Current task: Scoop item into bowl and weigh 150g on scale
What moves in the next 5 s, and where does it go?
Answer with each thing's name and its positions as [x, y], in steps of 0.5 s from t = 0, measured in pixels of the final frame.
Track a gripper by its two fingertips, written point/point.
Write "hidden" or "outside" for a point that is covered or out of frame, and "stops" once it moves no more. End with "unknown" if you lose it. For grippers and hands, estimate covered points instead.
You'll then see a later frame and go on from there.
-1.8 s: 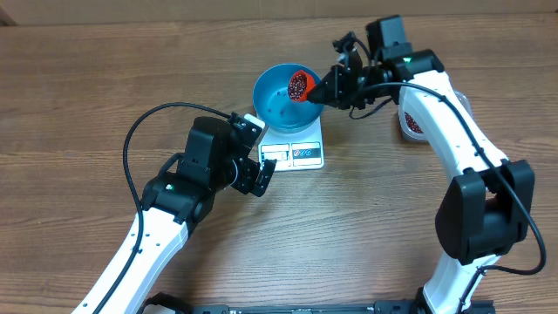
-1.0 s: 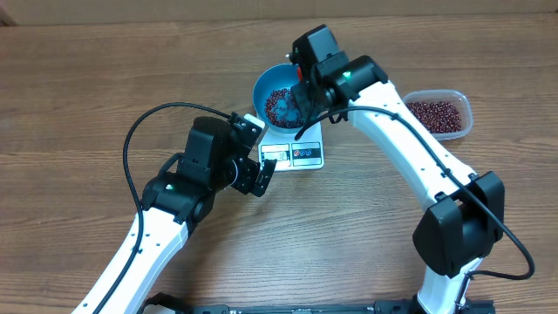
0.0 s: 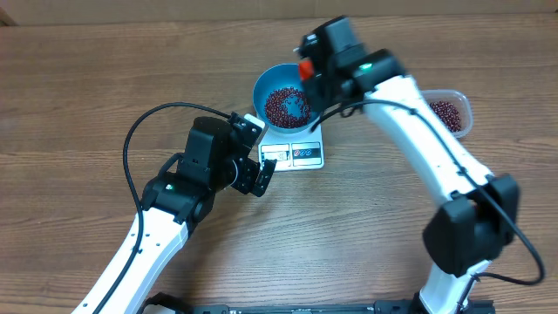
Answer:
red measuring scoop: [309, 72] [425, 69] [441, 105] [435, 119] [432, 109] [432, 114] [427, 115] [433, 112] [438, 108] [444, 105] [389, 93]
robot's right gripper: [323, 89]/[323, 89] [428, 83]/[428, 83] [444, 117]/[444, 117] [437, 125]/[437, 125] [422, 127]/[422, 127] [424, 127]/[424, 127] [419, 130]/[419, 130] [439, 128]/[439, 128] [451, 128]/[451, 128] [439, 121]/[439, 121] [390, 115]/[390, 115]

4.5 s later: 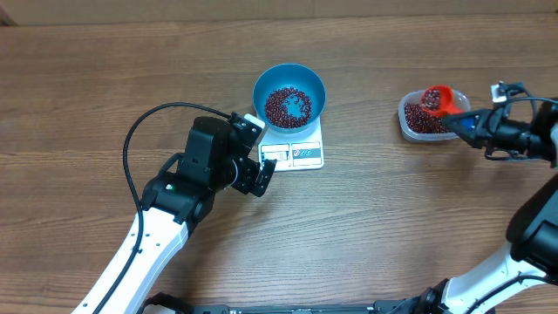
red measuring scoop: [444, 105] [389, 93] [334, 82] [309, 77] [302, 75] [301, 74] [320, 70] [361, 67] [431, 96] [450, 123] hidden
robot's right gripper: [439, 121]/[439, 121] [390, 115]/[390, 115] [335, 97]/[335, 97] [313, 93]/[313, 93] [316, 94]/[316, 94] [312, 94]/[312, 94] [310, 96]/[310, 96] [372, 87]/[372, 87] [449, 110]/[449, 110] [449, 129]/[449, 129] [440, 135]/[440, 135]

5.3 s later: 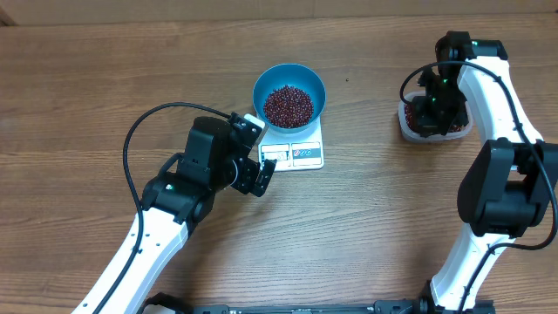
red measuring scoop: hidden [427, 118] [427, 117] [427, 117] [435, 115] [442, 111] [430, 101] [380, 90] [330, 80] [311, 78] hidden
robot's right gripper: [424, 135]/[424, 135] [423, 134]/[423, 134] [430, 133]/[430, 133] [420, 134]/[420, 134] [429, 131]/[429, 131] [444, 131]/[444, 131] [432, 119]/[432, 119] [380, 110]/[380, 110] [334, 102]/[334, 102] [313, 104]/[313, 104] [314, 105]/[314, 105]

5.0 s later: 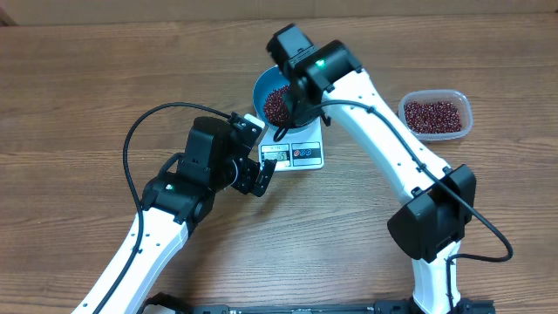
robot's right gripper: [314, 105]/[314, 105] [315, 99]/[315, 99] [362, 82]/[362, 82] [454, 104]/[454, 104] [453, 127]/[453, 127] [446, 133]/[446, 133] [438, 131]/[438, 131] [425, 132]/[425, 132] [427, 134]/[427, 134] [423, 135]/[423, 135] [416, 129]/[416, 129]

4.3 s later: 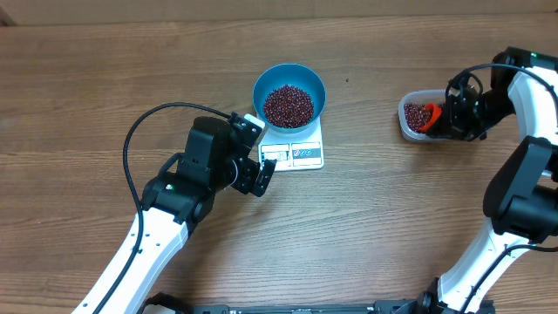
red measuring scoop: [432, 119] [437, 116] [442, 114] [446, 112] [451, 107] [433, 101] [385, 94] [341, 90] [314, 89] hidden hidden
robot's right gripper: [429, 135]/[429, 135] [419, 132]/[419, 132] [420, 128]/[420, 128] [445, 129]/[445, 129] [447, 125]/[447, 125] [443, 122]/[443, 122] [384, 116]/[384, 116] [338, 107]/[338, 107] [308, 114]/[308, 114] [313, 109]/[313, 109] [313, 104]/[313, 104]

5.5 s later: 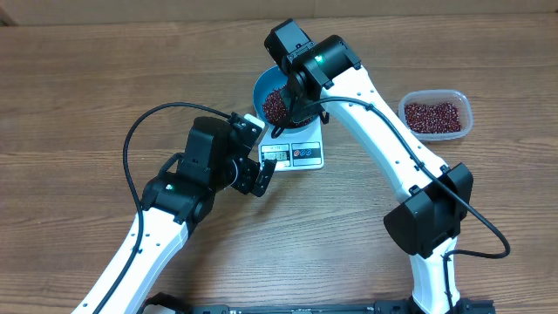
red measuring scoop: hidden hidden [403, 56] [449, 103] [441, 116] [432, 120] [424, 119] [427, 117] [430, 116] [440, 113] [444, 111]
robot's right gripper: [312, 104]/[312, 104] [313, 104]/[313, 104] [406, 84]/[406, 84] [451, 120]/[451, 120] [447, 131]/[447, 131] [433, 133]/[433, 133] [419, 134]/[419, 134] [413, 141]/[413, 141] [424, 135]/[424, 135] [437, 133]/[437, 133] [439, 128]/[439, 128]

